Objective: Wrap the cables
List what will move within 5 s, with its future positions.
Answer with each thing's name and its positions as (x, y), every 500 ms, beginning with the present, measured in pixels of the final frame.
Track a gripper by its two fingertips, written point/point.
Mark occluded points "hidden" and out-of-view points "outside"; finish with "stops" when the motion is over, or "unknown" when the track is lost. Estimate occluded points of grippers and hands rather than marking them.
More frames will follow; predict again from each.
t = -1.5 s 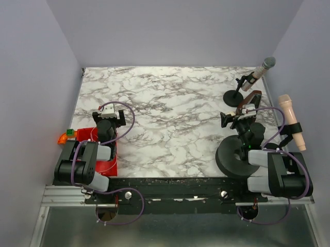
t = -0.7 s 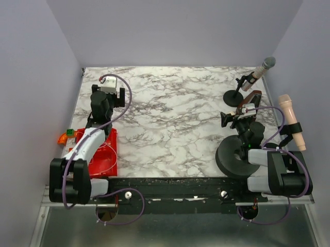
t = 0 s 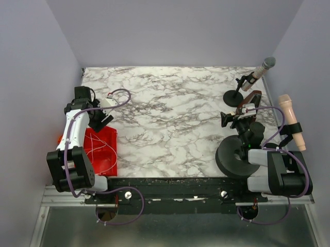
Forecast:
red plastic bin: (97, 152) (100, 146) (103, 140) (105, 136) (106, 133) stops
thin white cable: (100, 152) (103, 146) (106, 139) (108, 135) (108, 132) (107, 136) (107, 137) (108, 136) (120, 109) (107, 59) (140, 75)
robot's left gripper: (92, 118)/(102, 129) (99, 120)/(103, 129) (109, 117)/(109, 119) (114, 111)/(114, 115) (117, 88)/(119, 100) (129, 124)/(125, 135) (123, 132)/(121, 137) (123, 129)/(123, 129) (119, 83)/(119, 83) (76, 18)/(76, 18) (128, 38)/(128, 38)
robot's right gripper: (222, 112)/(239, 109) (222, 112)/(239, 109) (222, 112)/(239, 109) (223, 112)/(239, 109) (223, 112)/(239, 109) (223, 112)/(239, 109) (223, 112)/(239, 109) (223, 112)/(239, 109) (207, 102)/(222, 95) (185, 95)/(196, 76) (184, 102)/(191, 80)

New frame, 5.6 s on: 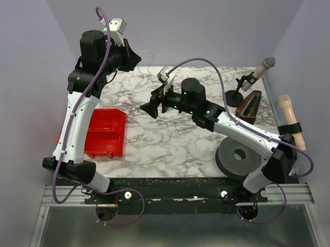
thin white cable: (145, 75) (145, 72) (148, 84) (153, 98) (161, 111) (163, 116) (161, 117) (156, 119) (154, 120) stops
dark grey spool: (238, 156) (238, 156) (238, 156) (238, 156) (238, 156) (238, 156) (238, 156) (238, 156) (238, 156) (233, 156) (207, 140)
robot's left gripper: (141, 57)/(141, 57) (137, 48)/(137, 48) (134, 45)/(134, 45) (126, 61)/(139, 66) (156, 89)/(153, 112) (168, 103)/(163, 119) (163, 114)/(163, 114) (159, 109)/(159, 109) (160, 105)/(160, 105) (160, 105)/(160, 105) (151, 99)/(151, 99)
robot's right gripper: (140, 107)/(151, 93) (136, 111)/(146, 98) (141, 108)/(141, 108) (161, 108)/(161, 108) (167, 118)/(167, 118) (164, 118)/(164, 118) (165, 119)/(168, 109) (200, 123)/(218, 123) (219, 141)/(236, 151) (218, 142)/(232, 153) (184, 126)/(198, 130)

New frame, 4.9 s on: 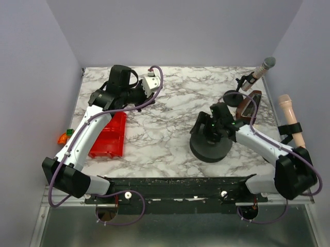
thin white cable: (153, 121) (152, 126) (155, 122) (155, 124) (156, 125) (156, 127) (155, 128) (154, 129) (154, 129) (153, 126) (152, 122)
dark grey spool: (210, 143) (194, 130) (194, 130) (194, 130) (194, 130) (194, 130) (194, 130) (194, 130) (194, 130) (189, 128) (183, 125)
robot's left gripper: (155, 102)/(155, 102) (147, 106)/(147, 106) (152, 107)/(152, 107) (152, 109)/(152, 109) (153, 106)/(156, 121) (163, 108)/(164, 116) (162, 109)/(162, 109) (157, 106)/(157, 106) (157, 107)/(157, 107) (157, 107)/(157, 107) (156, 99)/(156, 99)
robot's right gripper: (191, 132)/(205, 137) (178, 118)/(191, 115) (168, 110)/(175, 102) (167, 104)/(167, 104) (169, 109)/(169, 109) (166, 115)/(166, 115) (166, 121)/(174, 107) (207, 119)/(220, 124) (207, 123)/(213, 127) (205, 125)/(208, 127) (192, 121)/(192, 121)

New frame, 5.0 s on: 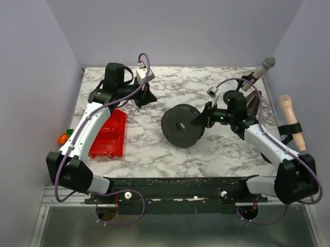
thin white cable: (152, 122) (126, 80) (147, 119) (156, 127) (166, 133) (166, 132) (167, 130) stops
dark grey spool: (183, 126) (205, 98) (181, 127) (177, 134) (173, 137) (175, 136) (173, 135) (172, 135) (170, 135) stops
robot's left gripper: (157, 99)/(157, 99) (119, 51)/(119, 51) (155, 104)/(155, 104) (161, 131)/(161, 131) (171, 133)/(171, 133) (171, 137)/(171, 137) (170, 131)/(170, 131) (168, 124)/(168, 124) stops
robot's right gripper: (193, 121)/(193, 121) (210, 101)/(210, 101) (189, 131)/(189, 131) (182, 140)/(182, 140) (182, 143)/(182, 142) (185, 146)/(186, 133) (178, 114)/(183, 98) (177, 110)/(181, 96) (173, 121)/(173, 107) (173, 128)/(174, 118) (172, 129)/(175, 118)

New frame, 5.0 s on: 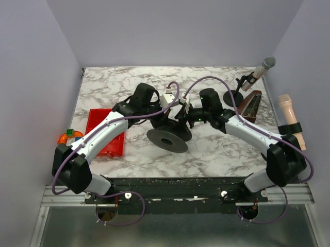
thin white cable: (167, 128) (167, 127) (167, 126) (167, 126) (167, 124) (165, 125) (163, 125) (162, 127) (162, 130) stops
dark grey spool: (169, 135) (170, 134) (172, 134) (173, 132) (173, 129) (172, 130) (172, 131) (173, 133) (173, 135) (174, 138) (174, 138)
robot's left gripper: (170, 124)/(170, 124) (170, 123)/(170, 123) (169, 124)/(169, 124) (166, 120)/(168, 127) (166, 110)/(168, 124) (174, 112)/(175, 124) (175, 117)/(175, 119) (174, 120)/(174, 122) (171, 122)/(172, 126) (173, 127)/(173, 132) (174, 129)/(174, 129)
robot's right gripper: (172, 129)/(175, 118) (173, 123)/(174, 119) (174, 123)/(174, 123) (176, 123)/(176, 123) (175, 118)/(175, 118) (174, 119)/(174, 119) (174, 120)/(174, 120) (175, 122)/(175, 122) (174, 125)/(174, 125) (174, 128)/(174, 128) (174, 128)/(174, 127)

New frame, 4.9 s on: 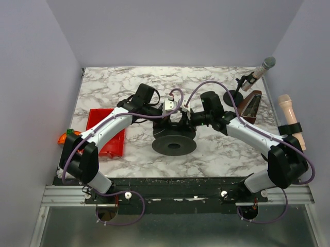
thin white cable: (162, 132) (160, 132) (150, 102) (137, 75) (133, 75) (134, 75) (147, 83) (170, 99) (163, 93) (160, 86) (164, 82)
dark grey spool: (174, 138) (174, 136) (163, 94) (155, 51) (152, 51) (154, 52) (152, 71) (144, 108) (150, 101) (149, 90) (146, 90)
robot's left gripper: (174, 129)/(174, 129) (170, 125)/(170, 125) (155, 83)/(155, 83) (140, 41)/(140, 41) (137, 41)/(137, 41) (139, 41)/(139, 41) (138, 51)/(138, 51) (140, 96)/(140, 96) (150, 100)/(150, 100) (146, 77)/(146, 77) (147, 89)/(147, 89)
robot's right gripper: (174, 128)/(174, 128) (175, 117)/(182, 102) (189, 97)/(202, 84) (166, 111)/(175, 96) (146, 106)/(153, 90) (138, 100)/(143, 91) (170, 90)/(170, 90) (193, 69)/(193, 69) (175, 71)/(175, 71) (176, 80)/(176, 80) (195, 58)/(195, 58)

